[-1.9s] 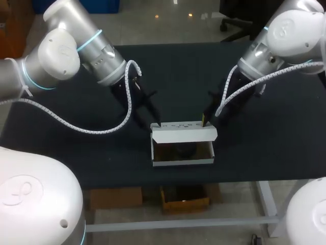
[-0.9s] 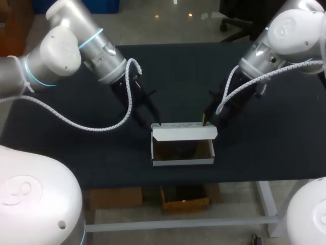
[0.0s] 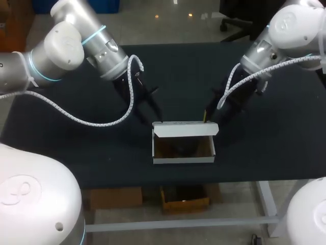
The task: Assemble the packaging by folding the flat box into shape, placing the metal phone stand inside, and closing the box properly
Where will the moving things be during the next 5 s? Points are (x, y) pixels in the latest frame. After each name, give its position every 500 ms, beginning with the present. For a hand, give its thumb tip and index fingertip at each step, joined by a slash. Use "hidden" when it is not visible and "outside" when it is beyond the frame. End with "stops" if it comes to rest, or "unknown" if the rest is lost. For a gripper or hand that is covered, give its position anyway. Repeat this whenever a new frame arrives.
robot's left gripper: (156, 121) (156, 120) (155, 118) (157, 118) (158, 122) (157, 126) (157, 128) (156, 128) (155, 127) (154, 126) (154, 119)
robot's right gripper: (213, 123) (212, 121) (211, 120) (210, 121) (210, 124) (211, 125) (211, 126) (212, 127) (212, 128) (211, 130) (211, 131)

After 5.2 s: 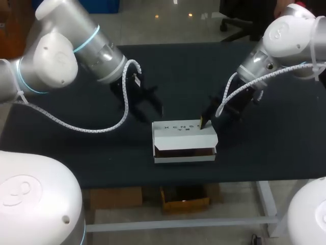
robot's left gripper: (154, 116) (161, 111) (163, 114) (164, 112) (164, 119) (165, 124) (165, 124) (167, 131) (167, 134) (169, 136) (168, 137)

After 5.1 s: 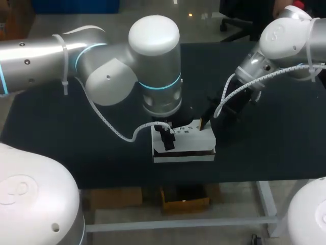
human hand: (282, 15)/(275, 18) (285, 12)/(278, 15) (289, 9)/(282, 12) (292, 8)/(285, 11) (293, 8)/(286, 11) (293, 8)/(286, 11) (292, 9)/(285, 12) (292, 10)/(285, 13) (296, 10)/(289, 15) stops
robot's left gripper: (167, 137) (168, 136) (169, 137) (168, 138) (169, 139) (169, 141) (169, 143) stops
robot's right gripper: (209, 132) (209, 131) (209, 131) (209, 131) (209, 131) (209, 131) (210, 131) (212, 129) (216, 132) (213, 136) (211, 139)

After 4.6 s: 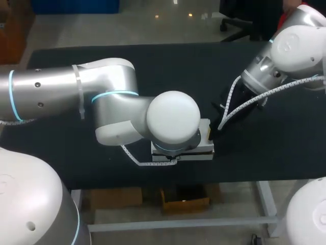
robot's left gripper: (170, 145) (170, 145) (170, 145) (170, 145) (170, 145) (169, 145) (162, 140) (161, 142) (160, 143) stops
robot's right gripper: (213, 137) (211, 139) (209, 139) (210, 140) (210, 141) (210, 141) (210, 141) (210, 141) (210, 141) (210, 144) (209, 145)

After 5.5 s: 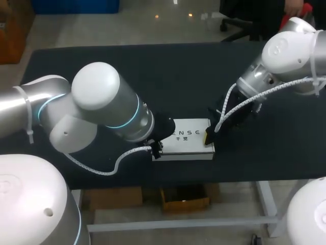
robot's left gripper: (160, 144) (159, 146) (160, 142) (162, 140) (162, 147) (162, 147) (172, 158) (184, 166) (186, 174) (188, 174) (183, 166)
robot's right gripper: (209, 142) (209, 145) (210, 137) (225, 123) (241, 117) (242, 118) (256, 104) (261, 96) (255, 94) (254, 94) (258, 85)

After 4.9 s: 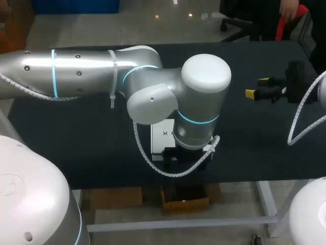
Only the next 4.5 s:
white cardboard box: (182, 139) (182, 139) (180, 134) (178, 124) (176, 113) (173, 100) (171, 88) (168, 77) (168, 72) (167, 66)
human hand: (296, 15)/(291, 21) (296, 15)/(291, 21) (296, 15)/(291, 21) (296, 15)/(291, 21) (296, 15)/(291, 21) (294, 14)/(289, 20) (292, 13)/(287, 19) (290, 12)/(285, 18) outside outside
robot's left gripper: (183, 167) (182, 159) (179, 151) (177, 140) (174, 127) (170, 114) (166, 99) (166, 87) (164, 78) (167, 74)
robot's right gripper: (257, 87) (260, 79) (260, 75) stops

